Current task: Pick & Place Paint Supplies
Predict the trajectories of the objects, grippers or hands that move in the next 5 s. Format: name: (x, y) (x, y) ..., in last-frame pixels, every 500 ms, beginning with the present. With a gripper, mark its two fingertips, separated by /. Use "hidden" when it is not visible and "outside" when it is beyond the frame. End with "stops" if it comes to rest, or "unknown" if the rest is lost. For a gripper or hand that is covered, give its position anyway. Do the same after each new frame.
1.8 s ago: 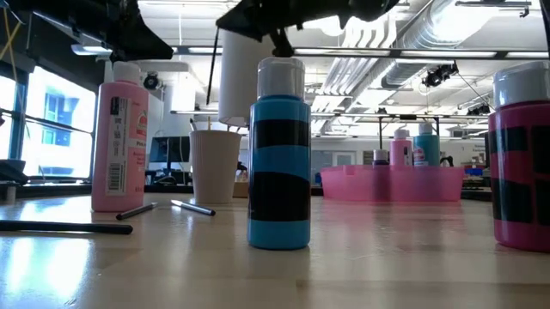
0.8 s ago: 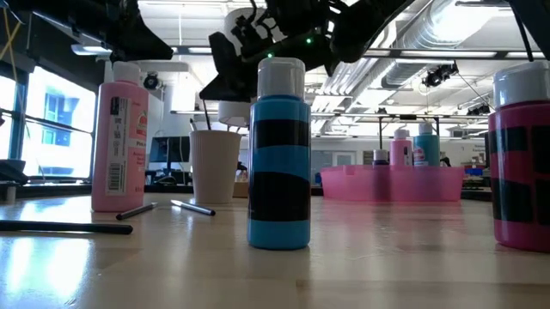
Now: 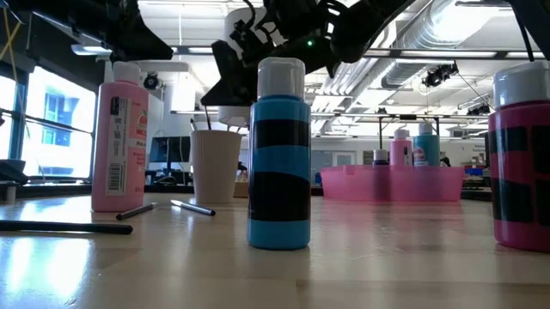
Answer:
thin dark paintbrush: (212, 147) (202, 154) stops
robot's left gripper: (171, 55)/(172, 51) (171, 55)/(172, 51) (171, 55)/(172, 51) (171, 55)/(172, 52) (171, 55)/(172, 52) (171, 54)/(172, 50) (171, 54)/(172, 50) (171, 48)/(171, 44) (159, 18)/(157, 11) (147, 9)/(146, 8) (133, 1)/(133, 0)
robot's right gripper: (206, 97)/(206, 97) (211, 43)/(220, 51) outside outside outside (294, 15)/(294, 15) (295, 44)/(295, 44) (296, 43)/(296, 43) (295, 36)/(295, 36) stops

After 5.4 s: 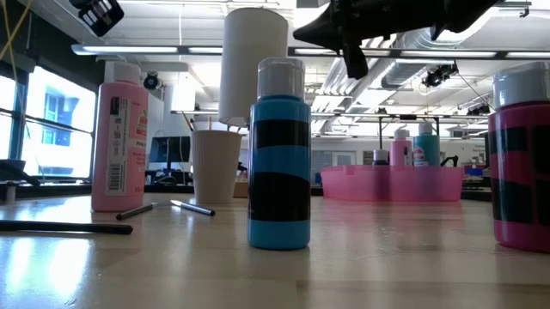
dark grey pen: (137, 211) (137, 211) (137, 211) (137, 211) (137, 211) (150, 211) (156, 211) stops
robot's left gripper: outside (135, 33)/(132, 23) (137, 42)/(130, 20) (133, 53)/(123, 35) (130, 84)/(118, 69) (138, 86)/(127, 71) (138, 87)/(126, 71) (135, 85)/(125, 72) stops
robot's right gripper: (295, 32)/(295, 32) (293, 28)/(293, 28) (293, 33)/(293, 34) (294, 34)/(294, 34) (294, 35)/(294, 35) (294, 36)/(294, 36) (294, 36)/(294, 36) (294, 36)/(294, 36) (294, 36)/(294, 36) (294, 35)/(294, 35) (294, 20)/(294, 20)

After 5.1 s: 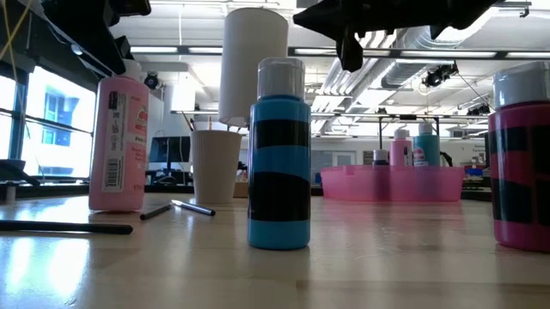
light pink paint bottle: (120, 137) (138, 103) (181, 86) (237, 91) (277, 104) (292, 122) (306, 141) (305, 145) (304, 149) stops
robot's left gripper: (132, 83)/(125, 70) (146, 53)/(142, 41) (178, 37)/(177, 23) (236, 56)/(241, 43) (292, 58)/(299, 51) (306, 87)/(314, 81) (304, 96)/(312, 92) (303, 98)/(310, 93) (303, 98)/(311, 93) (299, 98)/(314, 90) (300, 97)/(315, 87)
robot's right gripper: (295, 17)/(295, 17) (316, 10)/(316, 10) (333, 7)/(333, 7) outside outside outside stops

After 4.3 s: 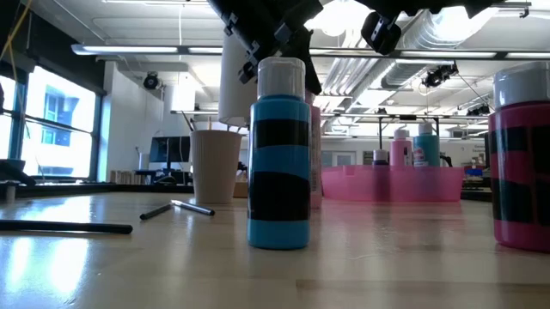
robot's left gripper: (300, 98)/(314, 90) (299, 99)/(315, 90) (294, 76)/(309, 64) (275, 67)/(285, 59) (237, 68)/(245, 63) (174, 31)/(176, 16) (134, 0)/outside stops

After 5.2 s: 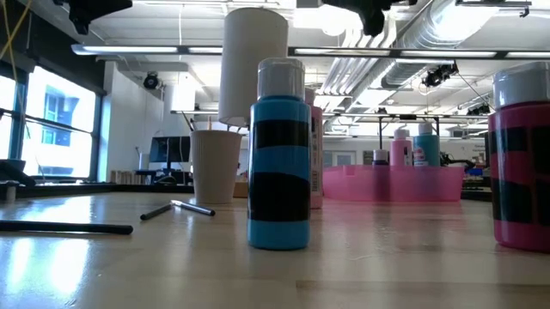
robot's left gripper: (133, 3)/outside (132, 7)/outside (132, 7)/outside (132, 7)/outside (132, 8)/outside (132, 12)/outside stops
robot's right gripper: outside (311, 54)/(311, 54) (309, 36)/(309, 36) (297, 59)/(297, 60) (298, 66)/(298, 70) (303, 50)/(301, 70) (297, 66)/(296, 84) (294, 88)/(294, 103) (300, 95)/(299, 108) (300, 98)/(299, 106) (298, 96)/(298, 104)

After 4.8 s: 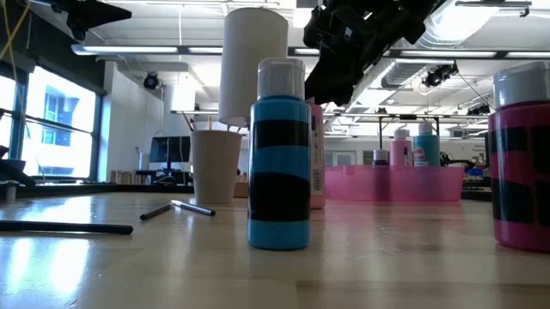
light pink paint bottle: (307, 149) (305, 146) (303, 143) (302, 134) (312, 111) (330, 102) (352, 112) (364, 125) (371, 142) (375, 157) (376, 159)
robot's right gripper: (299, 96)/(298, 105) (296, 97)/(297, 105) (294, 95)/(295, 104) (295, 84)/(297, 93) (307, 65)/(309, 74) (332, 61)/(336, 67) (348, 80)/(354, 84) (361, 92)/(368, 95) (362, 121)/(370, 122) (366, 129)/(374, 130) (367, 132)/(375, 132)

